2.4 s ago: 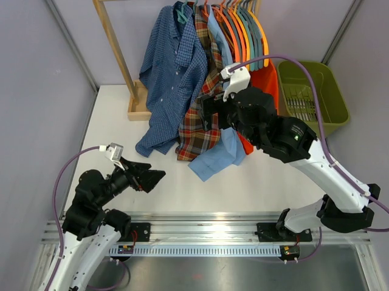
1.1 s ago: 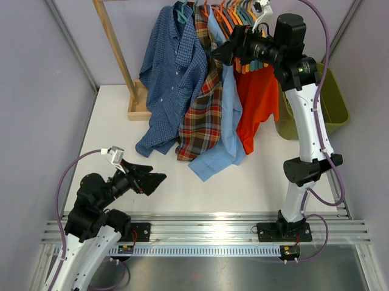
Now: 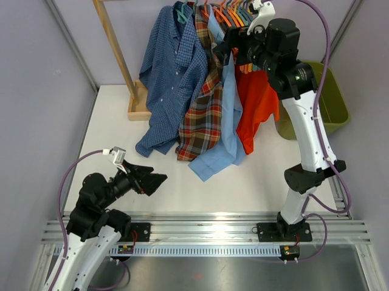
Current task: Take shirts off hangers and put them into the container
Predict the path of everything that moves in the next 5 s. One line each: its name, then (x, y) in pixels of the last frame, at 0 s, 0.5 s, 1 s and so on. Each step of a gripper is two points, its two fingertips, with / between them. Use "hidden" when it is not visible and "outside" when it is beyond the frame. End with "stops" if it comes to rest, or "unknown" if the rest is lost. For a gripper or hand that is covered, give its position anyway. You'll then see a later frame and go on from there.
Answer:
light blue shirt: (222, 115) (222, 115) (222, 114) (222, 114) (222, 113) (219, 110) (215, 107) (221, 97) (225, 93) (226, 86) (237, 101)
orange hanger: (213, 29) (213, 29) (214, 29) (214, 29) (214, 28) (207, 29) (196, 31) (209, 27) (210, 21) (204, 16) (233, 62)
red-brown plaid shirt: (201, 100) (201, 100) (202, 100) (202, 100) (202, 100) (196, 100) (189, 100) (186, 100) stops
teal hanger: (199, 29) (199, 29) (199, 29) (199, 29) (199, 29) (189, 30) (176, 31) (170, 32) stops
dark blue checked shirt: (172, 78) (172, 78) (172, 78) (172, 78) (172, 78) (165, 79) (157, 81) (153, 82) stops
robot's right gripper: (214, 50)/(237, 45) (213, 59)/(235, 56) (226, 54)/(247, 52) (222, 55)/(236, 53) (225, 57)/(228, 56) (219, 49)/(222, 48) (192, 64)/(195, 63) (221, 45)/(225, 44) (225, 44)/(229, 43) (220, 21)/(225, 20) (258, 84)/(262, 83)

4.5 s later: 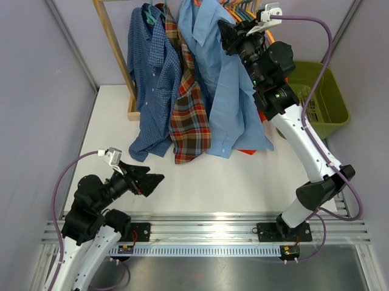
light blue shirt: (226, 85) (238, 102) (243, 157) (238, 168) (232, 170) (220, 169) (215, 171) (216, 181) (202, 191) (199, 194) (199, 194)
orange hanger: (203, 16) (236, 65) (223, 136) (212, 160) (204, 157) (187, 146) (176, 143) (179, 156) (179, 157) (194, 157) (188, 187)
red-brown plaid shirt: (186, 100) (185, 100) (182, 97) (178, 94) (178, 93) (176, 90) (175, 90) (174, 94) stops
robot's left gripper: (149, 167)/(163, 174) (153, 165)/(165, 172) (162, 142)/(170, 152) (203, 150)/(216, 160) (209, 139)/(217, 142) (209, 137)/(211, 137) (163, 111)/(165, 111) (147, 139)/(149, 139) (159, 138)/(161, 138) (168, 125)/(170, 126) (182, 162)/(184, 163)
robot's right gripper: (220, 21)/(224, 20) (263, 89)/(267, 88) (261, 151)/(264, 150) (247, 170)/(249, 169) (248, 170)/(250, 168) (247, 169)/(250, 167) (249, 166)/(249, 166) (286, 158)/(286, 158) (241, 164)/(241, 164) (230, 174)/(231, 174) (242, 157)/(262, 150)

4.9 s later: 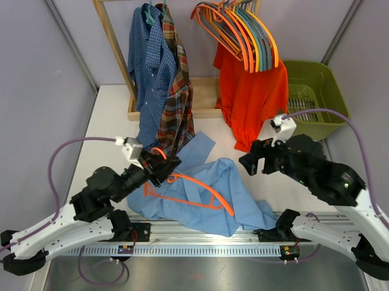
orange hanger: (187, 188) (194, 184) (204, 172) (206, 137) (209, 101) (210, 69) (210, 50) (210, 32) stops
robot's left gripper: (179, 158)/(180, 159) (196, 159)/(198, 160) (207, 145)/(208, 146) (183, 132)/(201, 144) (146, 142)/(163, 152) (149, 151)/(167, 160) (150, 152)/(167, 162) (149, 152)/(166, 162) (147, 154)/(163, 163) (143, 157)/(159, 165) (139, 160)/(154, 168)
robot's right gripper: (240, 159)/(259, 152) (234, 177)/(248, 166) (233, 181)/(234, 180) (243, 172)/(245, 171) (253, 140)/(256, 139) (225, 90)/(228, 89) (222, 47)/(225, 47) (219, 51)/(222, 51) (193, 133)/(215, 121) (163, 189)/(181, 176) (170, 199)/(189, 190)

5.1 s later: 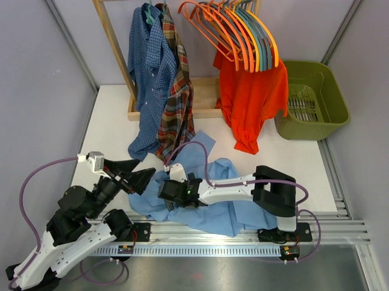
light blue shirt: (202, 194) (208, 190) (235, 184) (277, 174) (303, 135) (317, 78) (327, 50) (329, 51) (306, 87) stops
red-brown plaid shirt: (174, 94) (176, 95) (179, 100) stops
robot's left gripper: (139, 160)/(154, 168) (140, 160)/(155, 168) (142, 161)/(157, 169) (151, 161)/(165, 170) (157, 160)/(171, 170) (157, 159)/(172, 169) (153, 157)/(168, 167) (150, 157)/(166, 165) (149, 158)/(165, 167) (144, 160)/(159, 169) (142, 161)/(156, 170)
robot's right gripper: (173, 201)/(192, 192) (187, 189)/(189, 189) (224, 178)/(224, 178) (282, 152)/(282, 152) (324, 122)/(324, 122) (342, 31)/(342, 31) outside (327, 37)/(327, 37) (294, 87)/(307, 99) (326, 46)/(346, 64) (217, 83)/(237, 76)

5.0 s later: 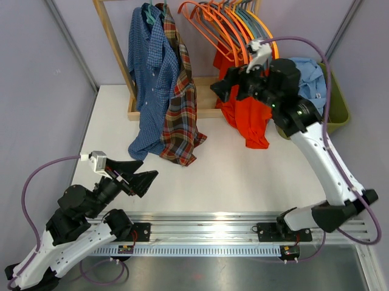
red-brown plaid shirt: (179, 100) (179, 100) (180, 100) (180, 100) (182, 98) (185, 95) (192, 88) (200, 92) (213, 122) (216, 162) (213, 167)
teal hanger: (170, 32) (170, 32) (170, 31) (170, 30) (175, 28) (181, 26) (196, 27) (205, 32) (220, 85) (218, 150) (209, 154)
robot's left gripper: (142, 161)/(156, 170) (139, 162)/(153, 172) (136, 165)/(150, 175) (132, 166)/(145, 176) (133, 167)/(145, 176) (132, 167)/(145, 176) (132, 166)/(145, 175) (131, 166)/(144, 175) (147, 156)/(162, 163) (185, 143)/(202, 147) (211, 133)/(226, 137)
robot's right gripper: (213, 85)/(232, 78) (181, 63)/(201, 54) (184, 52)/(201, 48) (182, 50)/(184, 50) (187, 47)/(189, 46) (194, 44)/(197, 43) (211, 45)/(214, 44) (211, 49)/(214, 48) (247, 119)/(250, 118) (239, 167)/(242, 166) (230, 170)/(232, 170)

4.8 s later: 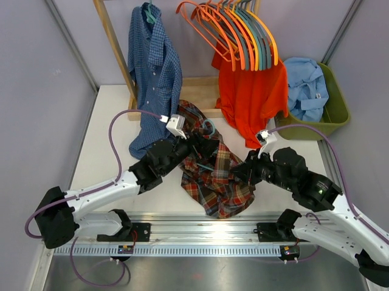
red-brown plaid shirt: (213, 167) (214, 169) (208, 164) (204, 154) (215, 176) (203, 182) (195, 186) stops
teal hanger: (209, 153) (209, 155) (199, 138) (185, 135) (176, 151) (181, 143) (185, 144) (185, 166) (183, 178) (182, 173) (188, 167)
robot's left gripper: (202, 136)/(218, 140) (221, 136)/(221, 136) (203, 115)/(204, 115) (181, 110)/(183, 110) (155, 140)/(156, 140) (160, 136)/(162, 136) (170, 110)/(170, 111) (178, 144)/(179, 145) (185, 158)/(187, 158) (187, 152)/(188, 152) (178, 144)/(192, 149)
robot's right gripper: (231, 170)/(233, 169) (233, 170)/(235, 169) (224, 170)/(232, 167) (239, 169)/(239, 169) (286, 163)/(286, 163) (231, 167)/(231, 167) (215, 187)/(215, 187) (231, 173)/(253, 169) (221, 176)/(235, 168) (212, 178)/(215, 177) (213, 176)/(216, 175)

